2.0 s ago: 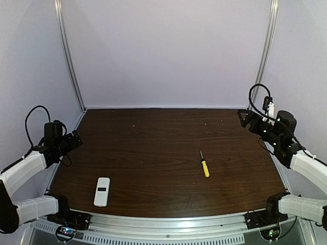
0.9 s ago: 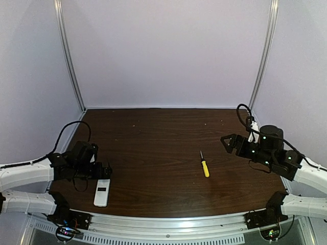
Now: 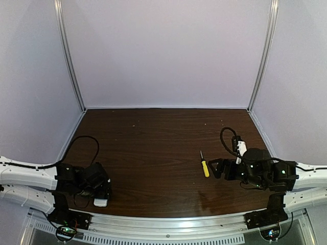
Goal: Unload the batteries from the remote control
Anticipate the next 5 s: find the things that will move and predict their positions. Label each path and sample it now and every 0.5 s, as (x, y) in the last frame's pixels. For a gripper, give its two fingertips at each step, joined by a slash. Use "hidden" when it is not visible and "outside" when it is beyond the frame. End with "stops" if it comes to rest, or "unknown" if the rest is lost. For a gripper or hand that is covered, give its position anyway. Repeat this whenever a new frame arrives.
white remote control: (102, 192) (101, 192) (104, 191) (113, 188) (127, 183) (144, 179) (156, 179) (162, 179) stops
white battery cover: (104, 182) hidden hidden (117, 179) (133, 174) (151, 172) (163, 175) (169, 176) stops
left gripper: (109, 195)/(94, 192) (108, 195)/(95, 193) (110, 195)/(98, 192) (118, 192)/(106, 188) (131, 188)/(121, 182) (146, 183)/(139, 175) (156, 184)/(150, 176) (161, 183)/(156, 177) (161, 184)/(157, 178) stops
right gripper: (208, 163)/(217, 177) (208, 166)/(215, 180) (209, 166)/(216, 180) (208, 166)/(215, 181) (204, 167)/(211, 182) (187, 174)/(197, 186) (170, 172)/(178, 178) (167, 172)/(172, 175) (165, 177)/(169, 179) (163, 177)/(167, 179) (163, 178)/(166, 179)

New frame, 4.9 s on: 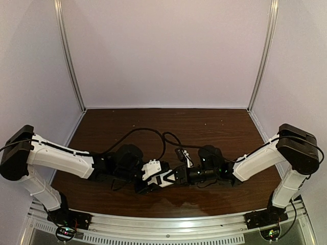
white remote control: (163, 180) (163, 178) (163, 172) (170, 162) (175, 154) (182, 153) (177, 152) (169, 155) (162, 158) (159, 161) (157, 162)
white battery cover: (171, 177) (171, 175) (174, 168) (180, 159) (186, 152) (193, 151) (190, 150) (183, 153) (177, 156) (173, 158) (171, 160)
left gripper: (160, 185)/(156, 177) (159, 187)/(153, 173) (159, 176)/(150, 164) (152, 161)/(143, 156) (147, 149)/(139, 148) (151, 156)/(144, 151) (152, 159)/(150, 152) (154, 161)/(151, 156) (154, 159)/(151, 159) (156, 160)/(153, 162) (156, 161)/(154, 163)
right gripper: (163, 178)/(167, 179) (162, 178)/(166, 179) (168, 169)/(170, 171) (174, 160)/(176, 162) (179, 153)/(182, 154) (187, 152)/(188, 153) (183, 151)/(185, 152) (177, 153)/(179, 155) (170, 156)/(172, 158) (166, 159)/(168, 161) (164, 160)/(167, 162)

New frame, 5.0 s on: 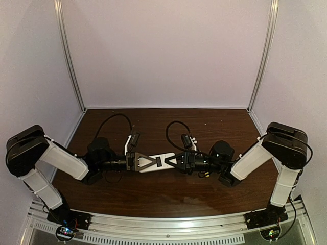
white remote control: (157, 162) (157, 163) (157, 163) (157, 163) (158, 165) (158, 167) (157, 169) stops
white battery cover: (171, 160) (170, 161) (170, 160) (171, 160) (172, 163) (171, 164) (171, 167) stops
left gripper: (156, 161)/(154, 163) (158, 162)/(155, 164) (158, 162)/(156, 164) (159, 162)/(156, 164) (159, 164)/(157, 166) (159, 166)/(157, 168) (159, 168)/(156, 170) stops
right gripper: (165, 160)/(167, 162) (164, 161)/(166, 163) (164, 161)/(166, 164) (165, 159)/(168, 163) (172, 151)/(170, 153) (173, 158)/(173, 157) (168, 164)/(170, 164) (165, 167)/(167, 168) stops

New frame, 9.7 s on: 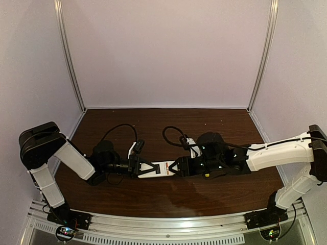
white remote control: (156, 169) (156, 169) (156, 169) (155, 168) (155, 168) (155, 168) (155, 168) (155, 168) (159, 169) (163, 172) (165, 174)
white battery cover: (173, 168) (173, 167) (174, 165) (178, 162) (189, 159) (185, 163) (176, 171) (175, 172) hidden hidden (175, 172)
left gripper: (158, 168)/(155, 170) (158, 168)/(155, 170) (157, 168)/(155, 170) (157, 167)/(154, 169) (157, 167)/(154, 169) (156, 166)/(154, 168) (156, 167)/(154, 169) (157, 167)/(154, 169) (161, 168)/(158, 170) (165, 172)/(162, 173) (166, 174)/(163, 174)
right gripper: (168, 167)/(171, 169) (170, 167)/(172, 169) (172, 165)/(173, 167) (176, 162)/(178, 164) (186, 159)/(187, 161) (183, 161)/(184, 163) (182, 161)/(184, 163) (183, 158)/(185, 160) (182, 165)/(185, 167) (177, 176)/(181, 178) (171, 177)/(175, 178)

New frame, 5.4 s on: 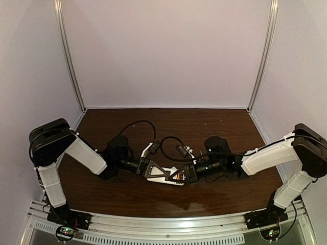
white remote control: (166, 176) (166, 174) (168, 169) (168, 167) (163, 172) (162, 171) (161, 171) (160, 169) (161, 167) (163, 175) (167, 178)
left gripper: (167, 175)/(164, 176) (168, 172)/(162, 175) (166, 172)/(161, 172) (164, 173)/(159, 171) (161, 173)/(158, 172) (159, 171)/(156, 172) (158, 171)/(156, 172) (158, 170)/(155, 171) (159, 168)/(156, 169) (161, 176)/(159, 177) (166, 179)/(163, 180)
right gripper: (167, 178)/(171, 179) (167, 177)/(170, 178) (169, 173)/(171, 174) (169, 170)/(170, 172) (164, 175)/(166, 176) (162, 174)/(164, 175) (169, 169)/(174, 173) (179, 164)/(188, 172) (193, 165)/(200, 176) (197, 164)/(202, 176) (198, 164)/(202, 176)

